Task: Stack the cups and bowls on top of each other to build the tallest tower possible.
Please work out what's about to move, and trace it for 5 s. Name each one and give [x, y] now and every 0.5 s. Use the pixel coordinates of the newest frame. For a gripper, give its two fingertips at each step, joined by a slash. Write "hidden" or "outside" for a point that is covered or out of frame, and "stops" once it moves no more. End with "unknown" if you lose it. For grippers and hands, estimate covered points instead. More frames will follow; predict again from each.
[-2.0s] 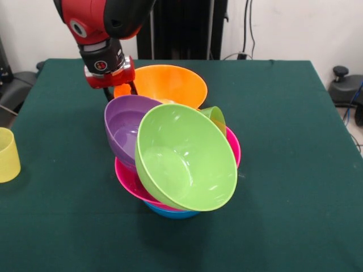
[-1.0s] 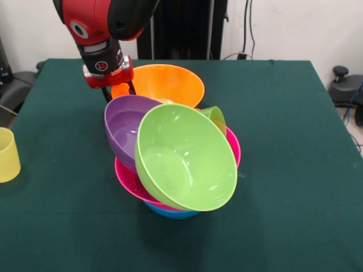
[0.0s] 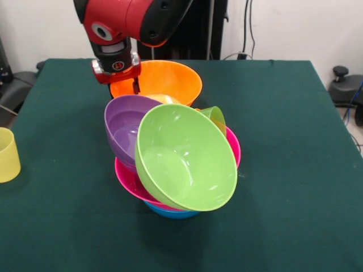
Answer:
orange bowl: [156, 86] [153, 83] [154, 80] [156, 74] [161, 64] [170, 30] [183, 7] [188, 1] [183, 0] [169, 0] [146, 4]
robot gripper: [112, 98]/[137, 94] [110, 94]/[134, 90] [113, 90]/[131, 87] [116, 83]/[127, 80] [120, 64]/[129, 62] [125, 33]/[134, 30] outside outside outside outside [71, 5]/[83, 2]

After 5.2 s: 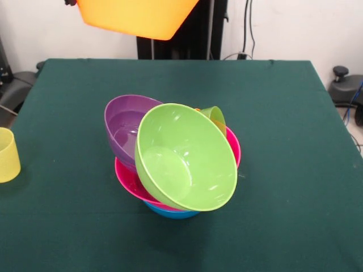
orange bowl: [136, 6] [146, 9] [157, 23] [150, 54] [148, 83] [153, 91] [155, 89] [159, 88] [168, 96] [176, 94] [182, 91]
green bowl: [186, 157] [186, 157] [186, 157] [184, 158] [167, 212] [151, 266] hidden hidden hidden hidden hidden
purple bowl: [146, 136] [146, 136] [146, 136] [145, 137] [148, 140] [152, 142] [151, 141] stops
green cup: [203, 129] [203, 129] [203, 129] [203, 126] [204, 134] [205, 146] [203, 147] [202, 147] [199, 149] [201, 147] [202, 146]
orange cup: [188, 131] [188, 131] [188, 131] [187, 128] [188, 134] [190, 142] [189, 143] [189, 143] stops
robot gripper: [71, 5]/[83, 2] [82, 17]/[94, 14] [97, 36]/[109, 33] [93, 68]/[104, 65] [91, 94]/[102, 91] [96, 99]/[107, 95] [99, 97]/[110, 94] [104, 98]/[115, 95] [102, 95]/[131, 84] [98, 87]/[133, 74] [91, 73]/[130, 59]

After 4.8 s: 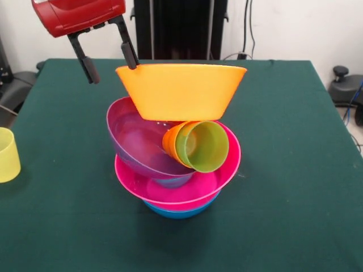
robot gripper: [95, 83]/[134, 69] [85, 58]/[124, 45] [15, 16]/[58, 10] [7, 20]/[50, 16] [15, 49]/[57, 44] [4, 81]/[47, 77] [1, 104]/[42, 104] [0, 114]/[42, 114] [1, 117]/[45, 116] [9, 124]/[53, 122] [11, 132]/[53, 131]

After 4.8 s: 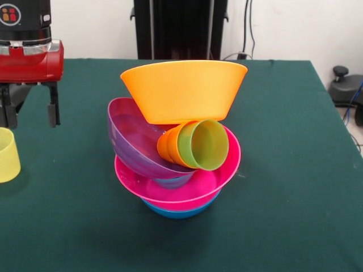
robot gripper: [11, 129]/[54, 127] [10, 141]/[51, 140] [3, 148]/[44, 147] [0, 143]/[31, 143] [0, 139]/[26, 139] [0, 140]/[24, 141] [0, 143]/[27, 145] [0, 147]/[34, 148] [0, 146]/[34, 146] [0, 140]/[31, 141] [0, 137]/[29, 138]

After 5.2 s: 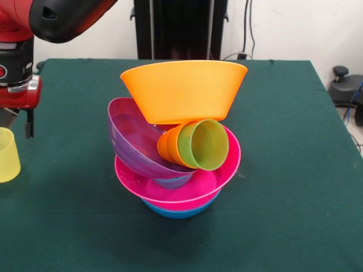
yellow cup: [4, 155] [4, 155] [4, 155] [6, 151] [6, 149] [6, 147] [7, 148] [7, 143] [6, 139] [18, 109] [80, 53]
robot gripper: [0, 137]/[30, 138] [1, 139]/[33, 140] [6, 141]/[39, 142] [10, 142]/[42, 144] [10, 141]/[42, 144] [7, 140]/[39, 142] [11, 141]/[39, 144] [15, 141]/[27, 143] [13, 137]/[25, 139] [28, 105]/[40, 107] [93, 47]/[105, 49]

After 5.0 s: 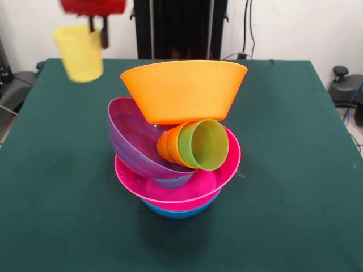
orange bowl: [184, 91] [184, 91] [184, 91] [184, 91] [184, 91] [184, 91] [184, 91] [180, 91] [175, 90] stops
yellow cup: [80, 53] [103, 16] [115, 0] [125, 0] [126, 10] [128, 25] [130, 43] [132, 65] [135, 74] [147, 66] [161, 48]
robot gripper: [93, 47]/[105, 49] [117, 7]/[129, 8] outside outside [140, 10]/[151, 11] [142, 21]/[154, 22] [145, 40]/[156, 41] [145, 62]/[156, 63] [148, 70]/[159, 72] [161, 62]/[172, 63] [175, 46]/[188, 46]

